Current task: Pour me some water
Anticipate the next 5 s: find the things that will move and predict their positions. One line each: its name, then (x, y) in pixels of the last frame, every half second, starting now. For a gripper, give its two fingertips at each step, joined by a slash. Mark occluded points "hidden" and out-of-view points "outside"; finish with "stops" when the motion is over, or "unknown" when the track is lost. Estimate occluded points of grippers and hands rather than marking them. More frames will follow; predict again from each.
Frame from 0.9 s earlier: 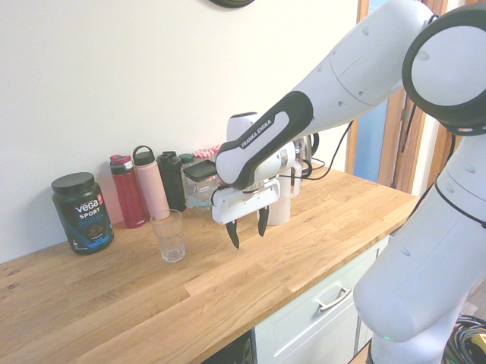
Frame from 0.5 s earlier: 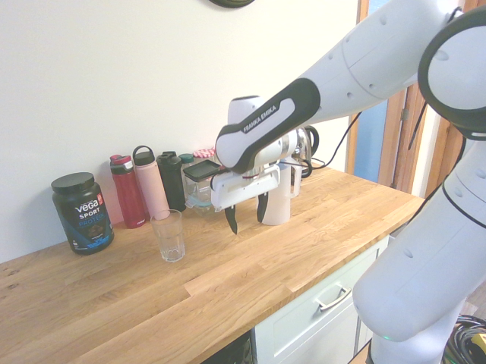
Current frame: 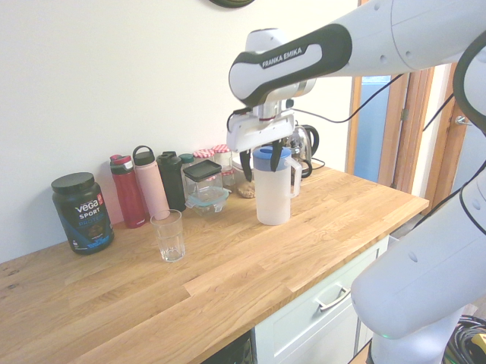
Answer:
translucent pitcher with blue lid: (274, 186) (274, 186) (274, 186) (274, 186) (274, 185) (273, 185) (254, 179) (234, 172) (213, 165) (203, 181) (203, 190)
robot gripper: (250, 181)/(273, 171) (277, 164)/(298, 154) (282, 177)/(302, 166) (284, 183)/(301, 172) (286, 182)/(298, 174) (288, 181)/(295, 176) (270, 172)/(277, 168) (252, 163)/(257, 159) (233, 155)/(238, 151) (224, 165)/(228, 161) (220, 172)/(224, 166)

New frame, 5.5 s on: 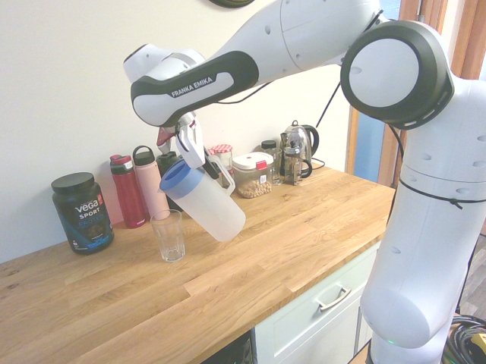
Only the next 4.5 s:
translucent pitcher with blue lid: (204, 199) (209, 205) (213, 204) (214, 205) (210, 201) (238, 179) (265, 158) (275, 171) (282, 184) (281, 184)
robot gripper: (216, 178)/(219, 172) (216, 185)/(220, 179) (219, 184)/(222, 179) (220, 184)/(223, 179) (217, 181)/(221, 176) (251, 165)/(255, 161) (284, 149)/(289, 146) (290, 166)/(298, 162) (296, 180)/(309, 175) (298, 182)/(308, 177)

